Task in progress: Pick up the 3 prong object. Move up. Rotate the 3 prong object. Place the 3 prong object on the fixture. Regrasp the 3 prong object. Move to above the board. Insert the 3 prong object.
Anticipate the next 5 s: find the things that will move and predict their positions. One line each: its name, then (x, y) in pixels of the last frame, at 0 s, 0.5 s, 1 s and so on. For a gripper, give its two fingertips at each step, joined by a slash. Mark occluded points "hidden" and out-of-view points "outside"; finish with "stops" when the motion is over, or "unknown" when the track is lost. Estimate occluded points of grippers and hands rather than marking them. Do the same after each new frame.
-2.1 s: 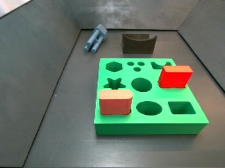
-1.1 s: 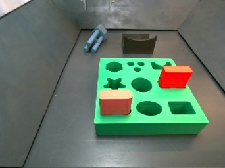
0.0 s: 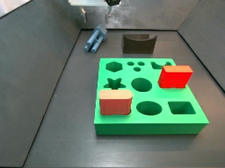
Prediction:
blue three-prong object: (96, 38) (96, 38) (96, 38) (95, 38) (95, 37) (95, 36) (95, 30) (94, 25) (93, 19) (89, 19) (86, 18)
gripper: (107, 24)/(88, 23) (107, 26)/(90, 25) (108, 34)/(91, 33) (103, 38)/(95, 37) (102, 38)/(95, 37) (103, 38)/(95, 37) (103, 30)/(95, 29) (106, 23)/(97, 22) (105, 22)/(97, 21) (104, 23)/(98, 20) (103, 23)/(100, 20)

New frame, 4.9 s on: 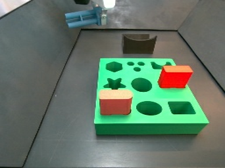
blue three-prong object: (86, 18) (86, 17) (88, 15) (92, 14) (96, 14) (99, 14) (100, 14) (100, 23) (101, 32) (101, 34) (101, 34)
gripper: (103, 23)/(99, 20) (101, 23)/(101, 20) (100, 23)/(102, 20) (98, 23)/(104, 20) (97, 23)/(105, 20) (97, 22)/(105, 21) (97, 22)/(106, 21) (97, 30)/(105, 30) (97, 41)/(105, 41) (93, 37)/(111, 36) (92, 24)/(111, 23)

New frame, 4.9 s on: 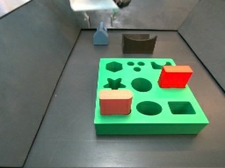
gripper: (92, 27)/(111, 26) (90, 18)/(110, 16) (91, 21)/(109, 17) (94, 23)/(107, 16) (97, 23)/(104, 16) (100, 23)/(101, 16) (104, 23)/(98, 16) (107, 22)/(95, 17) (109, 21)/(92, 18) (111, 19)/(91, 19) (110, 22)/(91, 23)

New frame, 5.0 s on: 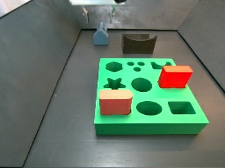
blue three-prong object: (101, 34) (101, 34) (101, 34) (100, 29) (99, 20) (99, 8) (100, 0) (107, 1) (117, 2) (127, 3) (138, 2)
gripper: (110, 22)/(91, 23) (110, 34)/(91, 34) (110, 43)/(92, 43) (105, 38)/(97, 38) (106, 29)/(97, 29) (105, 15)/(96, 16) (105, 1)/(95, 1) (114, 6)/(103, 7) (125, 10)/(114, 11) (134, 12)/(123, 12) (146, 8)/(134, 9)

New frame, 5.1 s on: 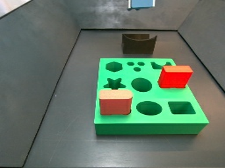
blue three-prong object: (140, 1) (142, 6) (141, 9) (140, 19) (140, 26) (141, 30) (141, 34) stops
gripper: (148, 8)/(136, 8) (151, 7)/(139, 8) (151, 7)/(139, 7) (149, 19)/(138, 18) (147, 34)/(137, 34) (147, 36)/(137, 35) (156, 30)/(132, 29) (161, 8)/(134, 7) outside outside outside

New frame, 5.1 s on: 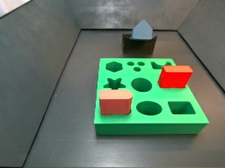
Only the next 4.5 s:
blue three-prong object: (141, 34) (141, 34) (141, 34) (141, 34) (141, 34) (141, 34) (141, 34) (142, 29) (145, 17) (148, 5)
gripper: outside outside outside outside outside (157, 12)/(132, 11) (154, 29)/(131, 29) (147, 37)/(137, 37) (155, 20)/(144, 20) outside

